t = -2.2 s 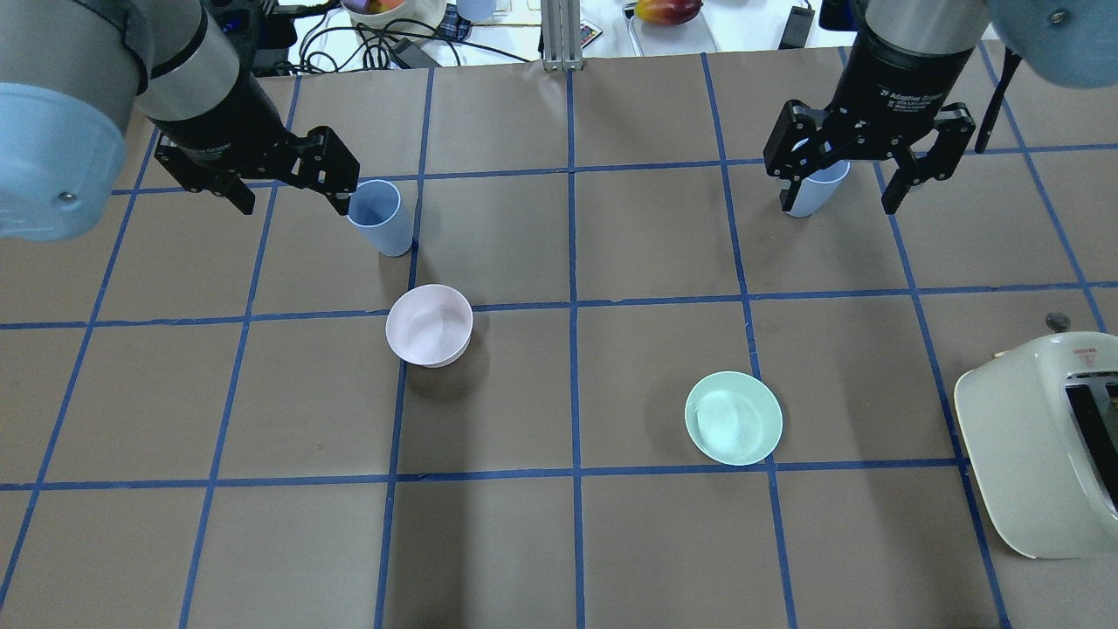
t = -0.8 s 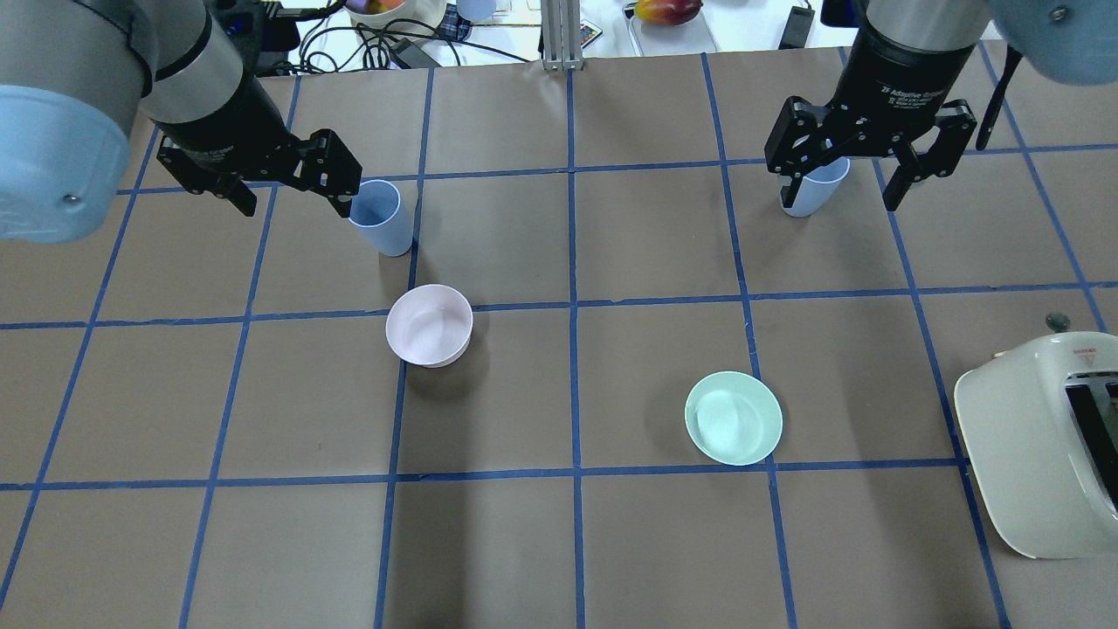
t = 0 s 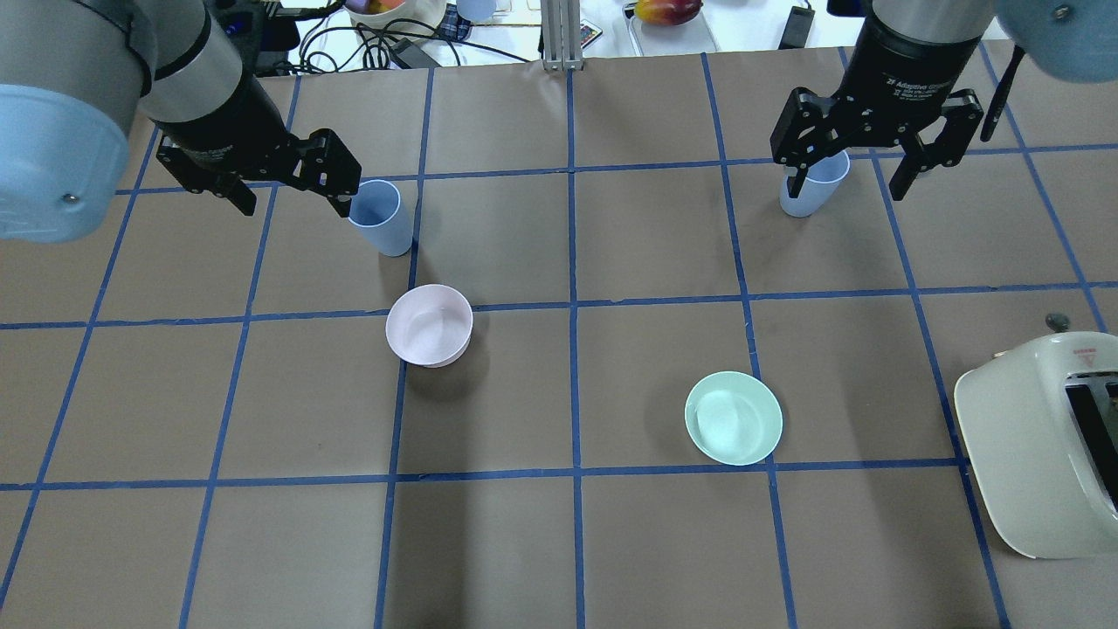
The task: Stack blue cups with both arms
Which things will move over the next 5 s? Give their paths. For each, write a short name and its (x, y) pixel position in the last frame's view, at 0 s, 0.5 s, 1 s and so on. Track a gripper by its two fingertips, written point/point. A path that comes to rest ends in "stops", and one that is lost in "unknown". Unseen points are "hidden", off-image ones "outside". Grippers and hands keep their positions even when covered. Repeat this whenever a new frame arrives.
light blue cup: (812, 176) (812, 176) (812, 176) (812, 176) (812, 176) (812, 176) (813, 177) (821, 171) (842, 153) (854, 145) (854, 145)
robot's left gripper: (256, 208)/(343, 209) (256, 209)/(343, 210) (256, 209)/(344, 210) (257, 209)/(344, 211) (256, 209)/(344, 210) (256, 209)/(344, 210) (256, 209)/(344, 210) (261, 209)/(347, 210) (309, 187)/(382, 192) (352, 195)/(412, 203) (385, 208)/(423, 214)
robot's right gripper: (794, 193)/(888, 196) (809, 190)/(899, 192) (852, 135)/(932, 137) (850, 128)/(921, 131) (840, 150)/(907, 154) (826, 170)/(889, 175) (822, 184)/(855, 187) (843, 176)/(847, 176) (875, 154)/(879, 155) stops

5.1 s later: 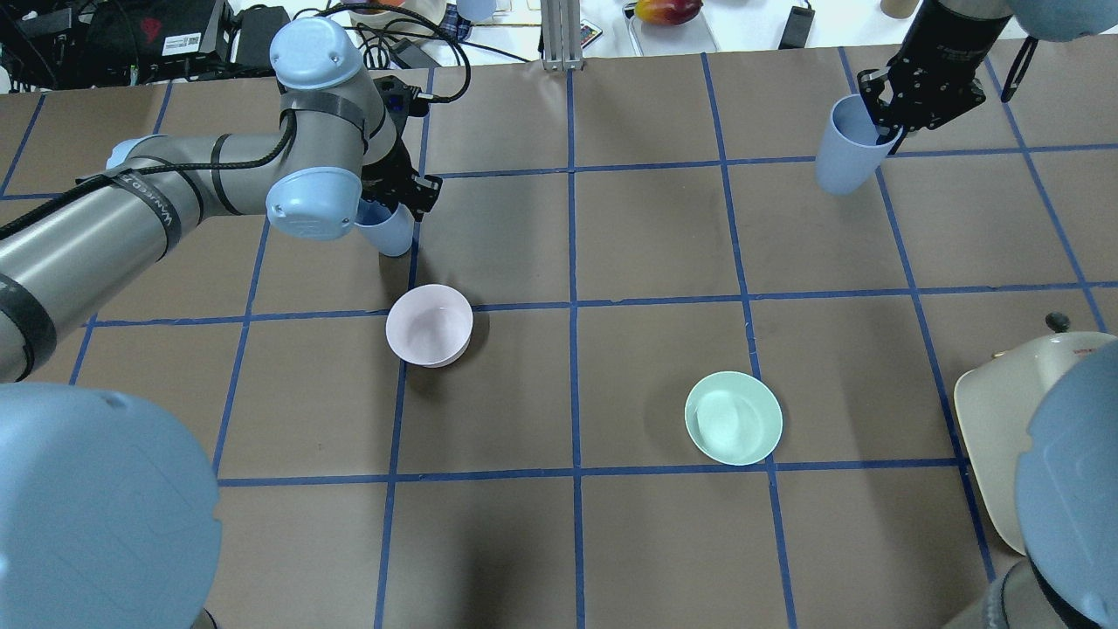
light blue cup: (384, 218) (419, 212) (511, 229) hidden (582, 252) stops
light blue cup: (854, 145) (854, 145) (855, 144) (856, 143) (853, 140) (828, 122) (695, 157) (606, 188) (587, 200) (583, 208) (580, 211)
robot's left gripper: (395, 210)/(418, 214) (429, 199)/(432, 200) (520, 198)/(524, 199) (600, 248)/(603, 249) (553, 219)/(596, 226) (411, 169)/(489, 171) (288, 239)/(378, 236) (277, 228)/(363, 226) stops
robot's right gripper: (882, 150)/(886, 150) (882, 151)/(886, 151) (884, 151)/(888, 151) (884, 149)/(888, 149) (885, 146)/(889, 146) (855, 128)/(860, 129) (714, 157)/(718, 157) (634, 195)/(638, 195) (615, 203)/(619, 204) (613, 211)/(617, 211) (609, 215)/(612, 215)

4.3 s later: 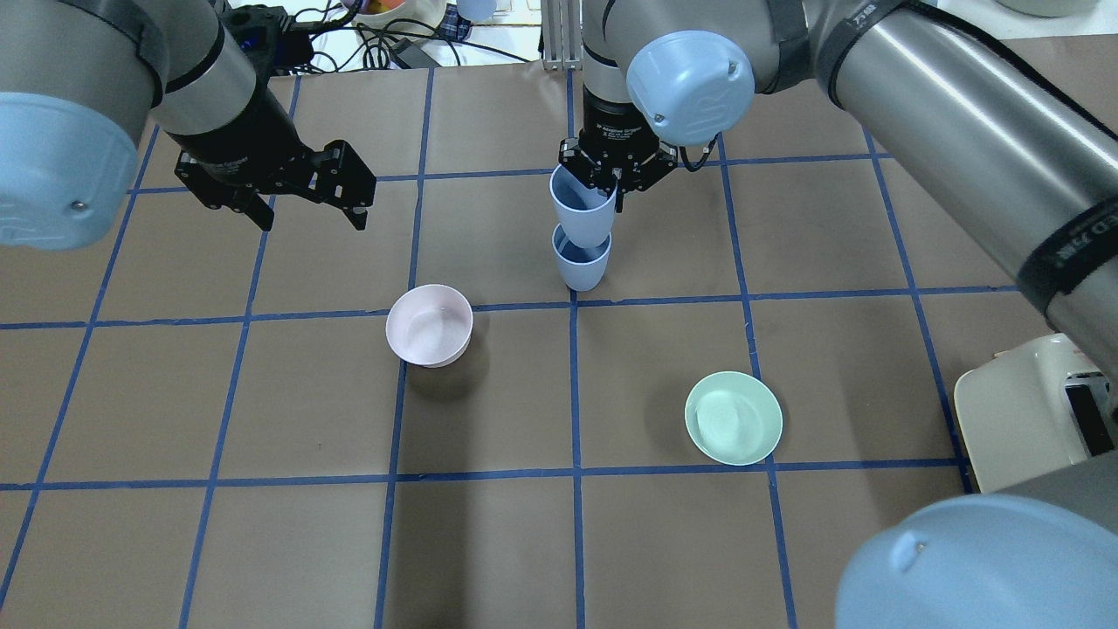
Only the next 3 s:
light blue cup: (583, 206) (581, 210) (583, 227) stops
robot's right gripper: (614, 207)/(618, 207) (611, 214)/(615, 214) (603, 214)/(616, 215) (599, 173)/(667, 178) (752, 103)/(834, 111) (829, 132)/(920, 136) (808, 175)/(900, 176)

